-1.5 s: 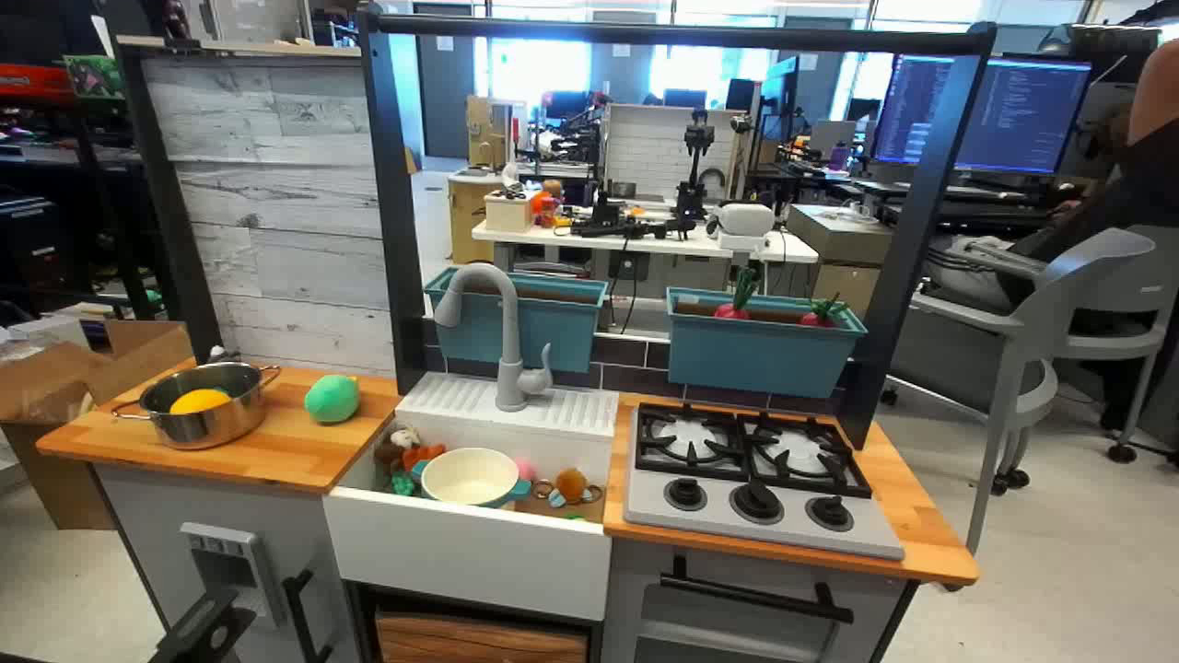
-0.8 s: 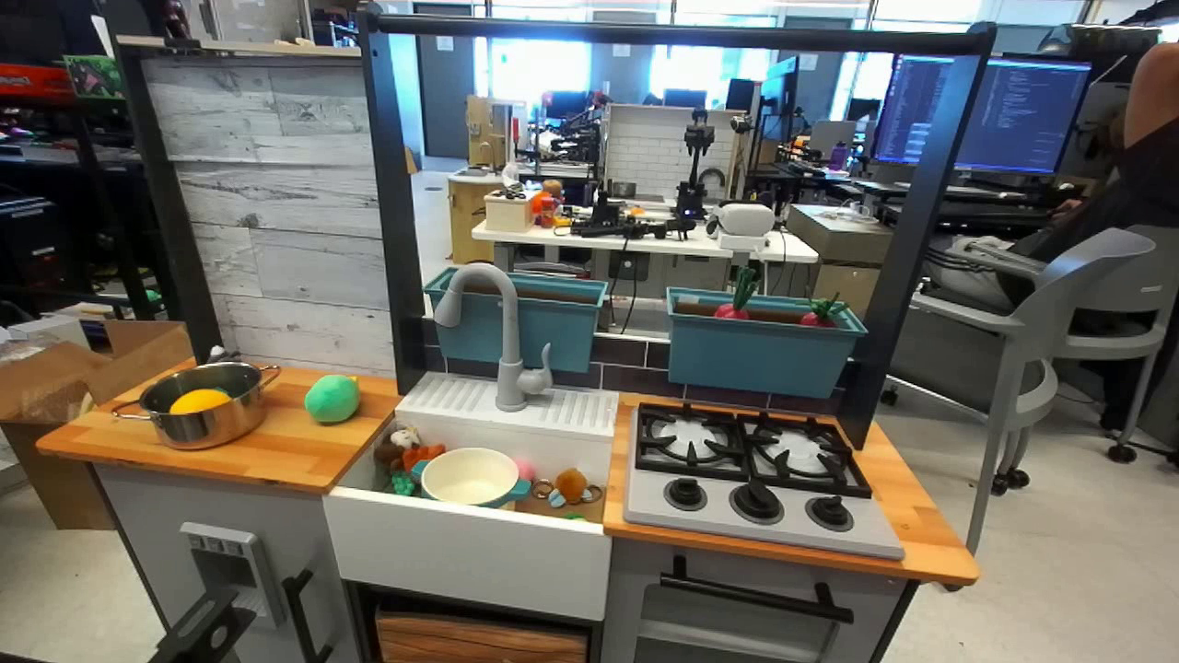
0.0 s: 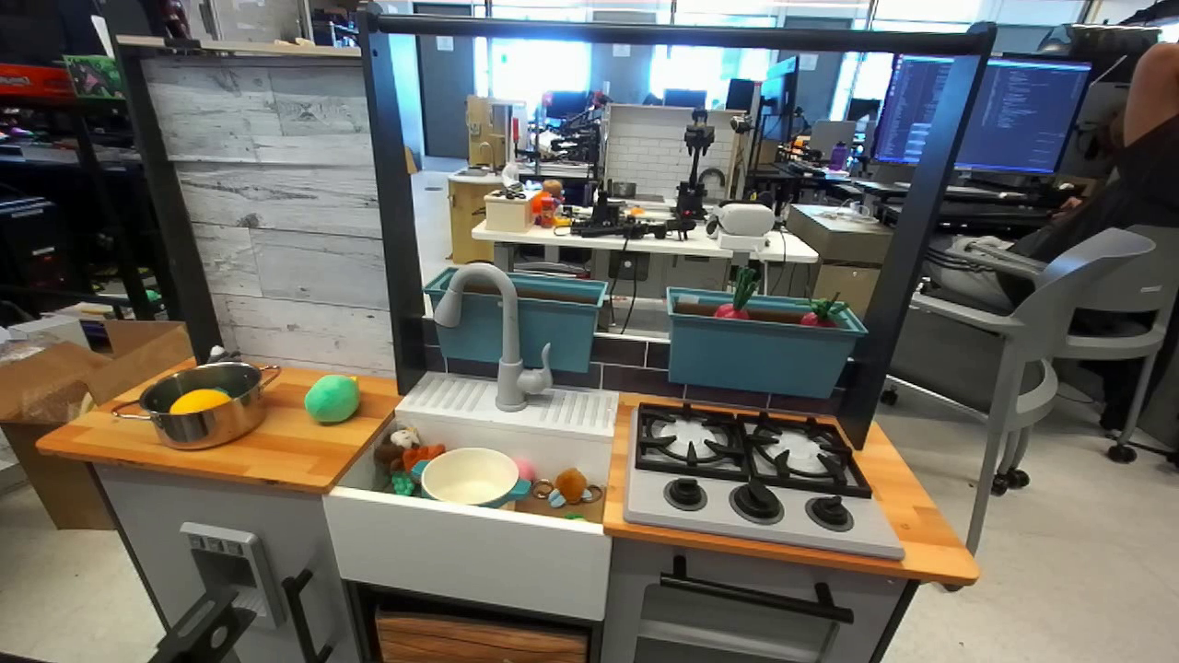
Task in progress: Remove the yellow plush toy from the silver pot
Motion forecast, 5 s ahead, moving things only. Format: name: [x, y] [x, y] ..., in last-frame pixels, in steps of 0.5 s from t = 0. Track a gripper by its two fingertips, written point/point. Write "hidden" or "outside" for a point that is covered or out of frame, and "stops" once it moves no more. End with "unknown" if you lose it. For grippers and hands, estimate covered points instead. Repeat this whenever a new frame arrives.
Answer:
gripper: outside outside outside [239, 170]/[91, 188] [315, 215]/[199, 236] [307, 241]/[199, 262] [314, 292]/[213, 311] [318, 375]/[223, 391] [342, 372]/[259, 391] [325, 381]/[244, 405] [311, 346]/[234, 371]

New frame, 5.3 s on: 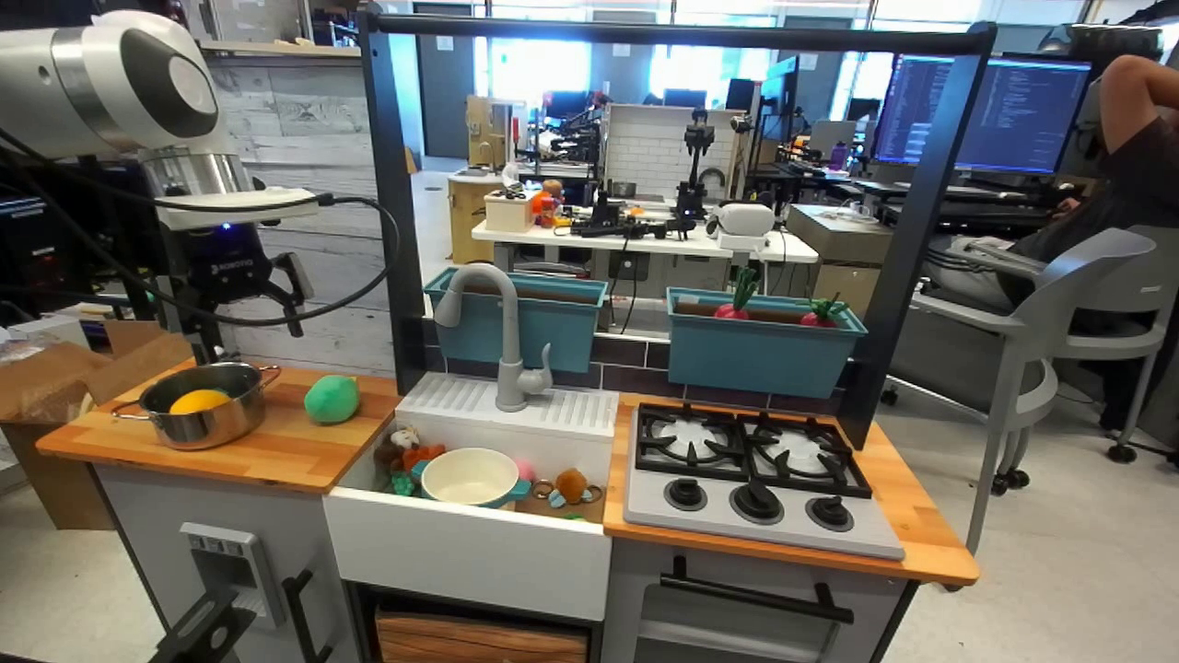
yellow plush toy: [201, 407] [201, 407] [201, 407] [201, 407] [201, 407] [216, 403] [233, 402] [240, 399] [253, 378] [271, 347] [289, 317]
silver pot: [203, 405] [203, 405] [203, 405] [203, 405] [204, 405] [219, 402] [228, 400] stops
gripper: [296, 336]/[220, 360] [265, 350]/[183, 371] [256, 369]/[172, 389] [230, 368]/[147, 392] [240, 382]/[157, 402] [269, 378]/[192, 396] [268, 394]/[214, 407] [256, 401]/[240, 405] [263, 363]/[252, 365] [280, 296]/[271, 299] [294, 301]/[283, 303]

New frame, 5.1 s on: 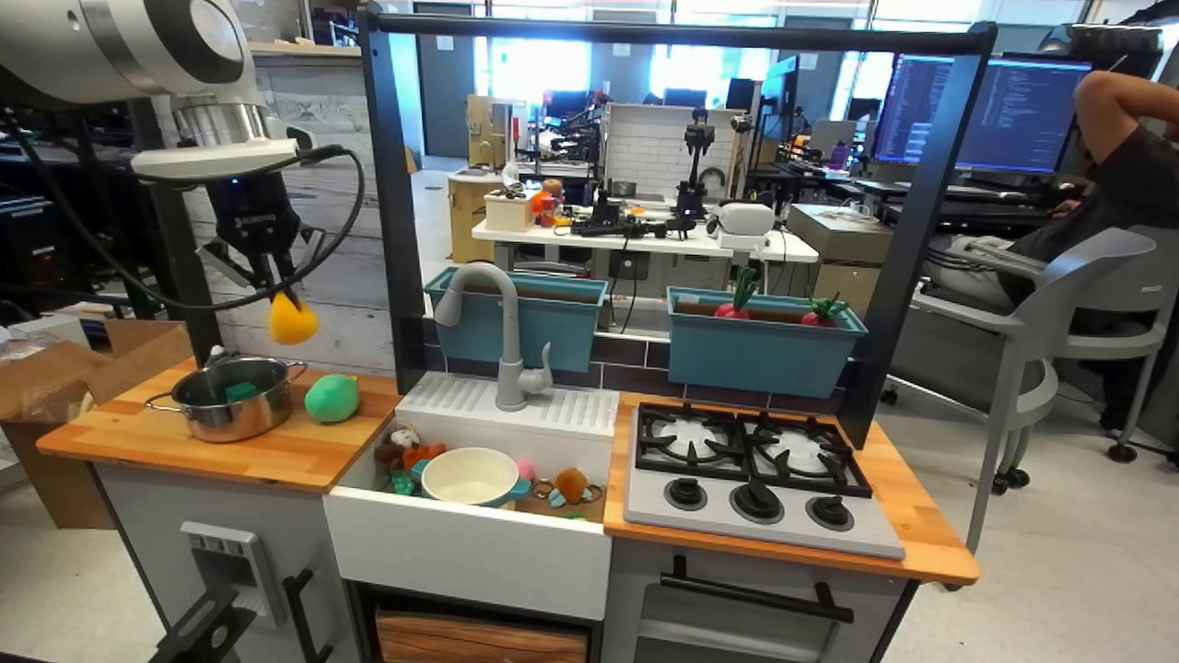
yellow plush toy: [291, 319] [259, 369] [247, 383] [347, 397] [382, 409] [359, 419] [336, 430] stops
gripper: [297, 313]/[286, 315] [264, 365]/[251, 368] [248, 371]/[234, 374] [388, 393]/[377, 395] [380, 390]/[371, 392] [348, 403]/[338, 405] [347, 418]/[320, 424] [349, 416]/[318, 423] [351, 415]/[315, 423] [367, 405]/[293, 420] [367, 408]/[292, 424]

